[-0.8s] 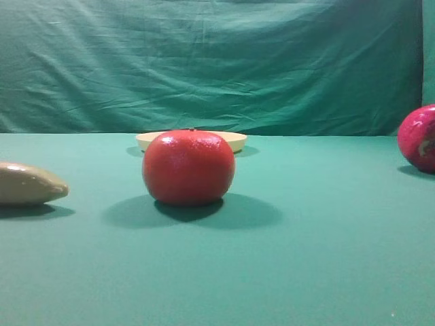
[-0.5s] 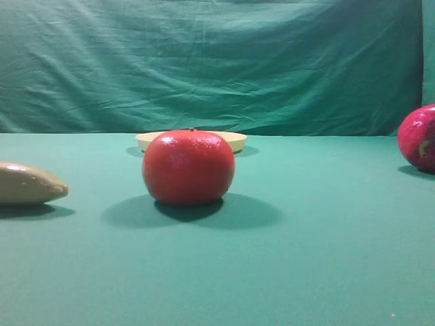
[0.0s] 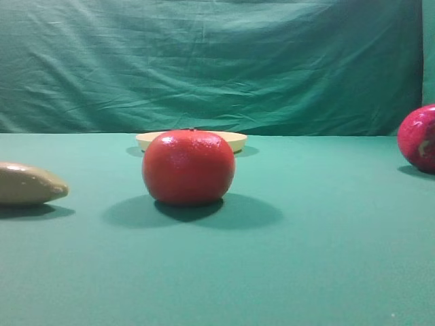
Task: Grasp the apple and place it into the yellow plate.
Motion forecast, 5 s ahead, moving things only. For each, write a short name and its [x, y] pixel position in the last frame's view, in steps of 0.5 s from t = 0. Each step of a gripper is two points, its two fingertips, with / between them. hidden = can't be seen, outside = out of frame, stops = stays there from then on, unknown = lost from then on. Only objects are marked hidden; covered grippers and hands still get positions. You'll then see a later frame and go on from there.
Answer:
red apple: [432, 139] [432, 139] [432, 139] [432, 139] [432, 139] [432, 139] [432, 139] [394, 119] [321, 80] [248, 42] [216, 76]
black robot gripper: outside outside outside outside outside outside [411, 81]/[434, 79] [356, 100]/[402, 97] [288, 75]/[337, 70] [220, 49]/[273, 43] [190, 83]/[241, 77]

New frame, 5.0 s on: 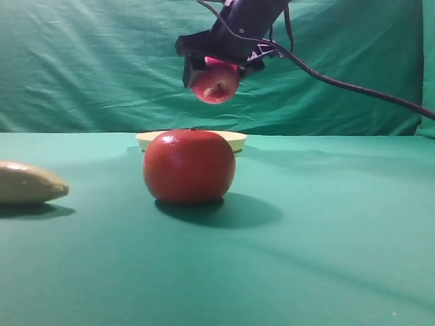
red apple: [214, 79] [187, 115] [195, 121] [208, 122] [205, 122] [198, 122] [196, 122] [208, 122] [218, 123] [214, 123] [214, 123]
black robot gripper: [188, 86]/[239, 79] [189, 46]/[234, 42] outside outside outside outside outside outside outside outside outside

